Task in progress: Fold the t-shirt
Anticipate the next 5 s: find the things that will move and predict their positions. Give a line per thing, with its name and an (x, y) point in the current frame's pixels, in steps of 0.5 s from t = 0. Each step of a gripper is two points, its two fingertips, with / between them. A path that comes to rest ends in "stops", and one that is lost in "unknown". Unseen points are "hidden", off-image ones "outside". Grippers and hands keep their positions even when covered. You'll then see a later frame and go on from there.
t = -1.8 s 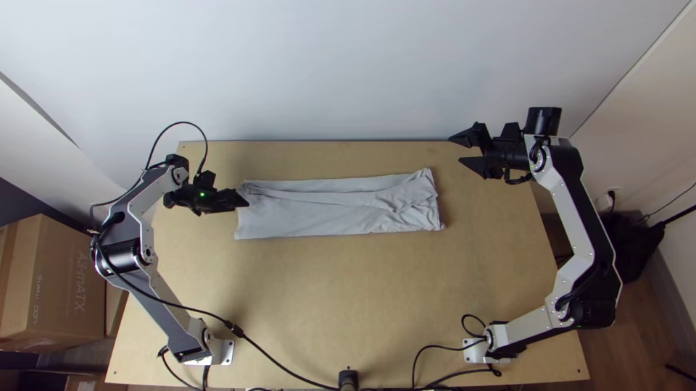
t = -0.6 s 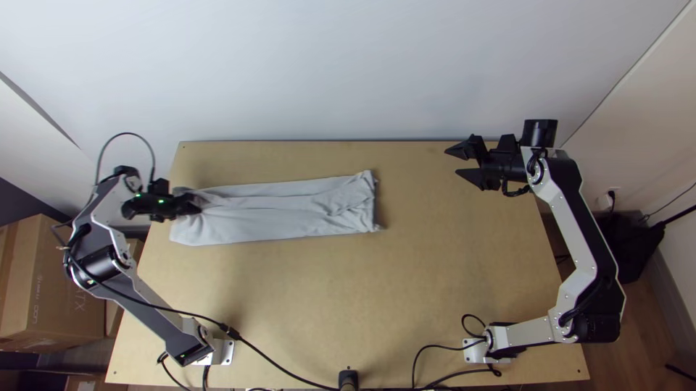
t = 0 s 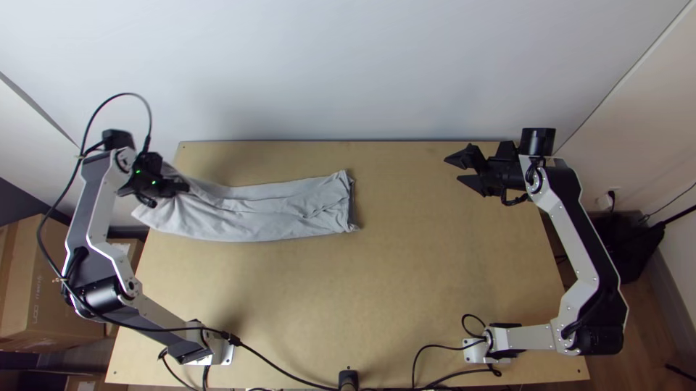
light gray t-shirt: (251, 207) (266, 204) (296, 205) (301, 203) (306, 204) (306, 205) (306, 205) stops
robot's left gripper: (159, 192)/(190, 194) (197, 165)/(229, 178) (253, 151)/(279, 171) (294, 163)/(311, 187) (333, 165)/(347, 187) (321, 123)/(345, 145) (264, 125)/(297, 143) (202, 156)/(240, 158) (169, 184)/(205, 179) (146, 202)/(182, 194) (141, 207)/(177, 200)
robot's right gripper: (443, 156)/(458, 176) (452, 164)/(467, 184) (462, 171)/(476, 192) (464, 189)/(478, 210) (443, 221)/(460, 238) (402, 212)/(422, 224) (347, 198)/(369, 205) (327, 198)/(349, 204) (320, 202)/(343, 207) (323, 211)/(347, 214) (337, 234)/(362, 235)

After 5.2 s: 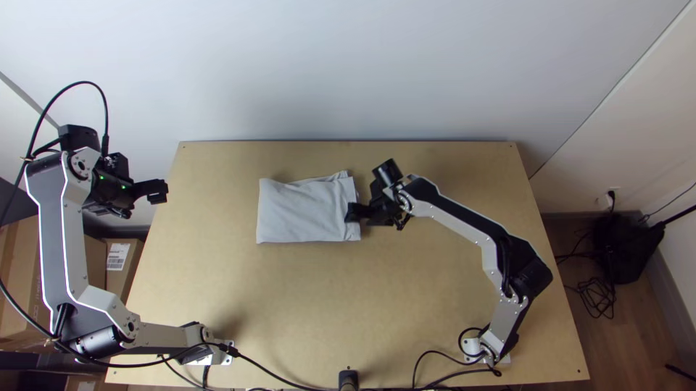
light gray t-shirt: (309, 210) (309, 210) (309, 210) (359, 197) (409, 185) (459, 173) (475, 175) (490, 177) stops
robot's left gripper: (134, 207)/(171, 200) (131, 207)/(168, 199) (118, 203)/(156, 193) (118, 202)/(156, 193) (117, 201)/(155, 192) (121, 200)/(158, 191) (126, 196)/(163, 189) (132, 174)/(170, 169) (121, 153)/(164, 149) (116, 198)/(163, 194) (138, 226)/(181, 222)
robot's right gripper: (342, 219)/(367, 222) (341, 195)/(364, 199) (328, 191)/(349, 194) (338, 187)/(357, 192) (411, 167)/(427, 180) (488, 167)/(499, 184) (522, 172)/(533, 190) (594, 137)/(615, 155) (629, 61)/(680, 70) (621, 218)/outside (541, 227)/(595, 230)

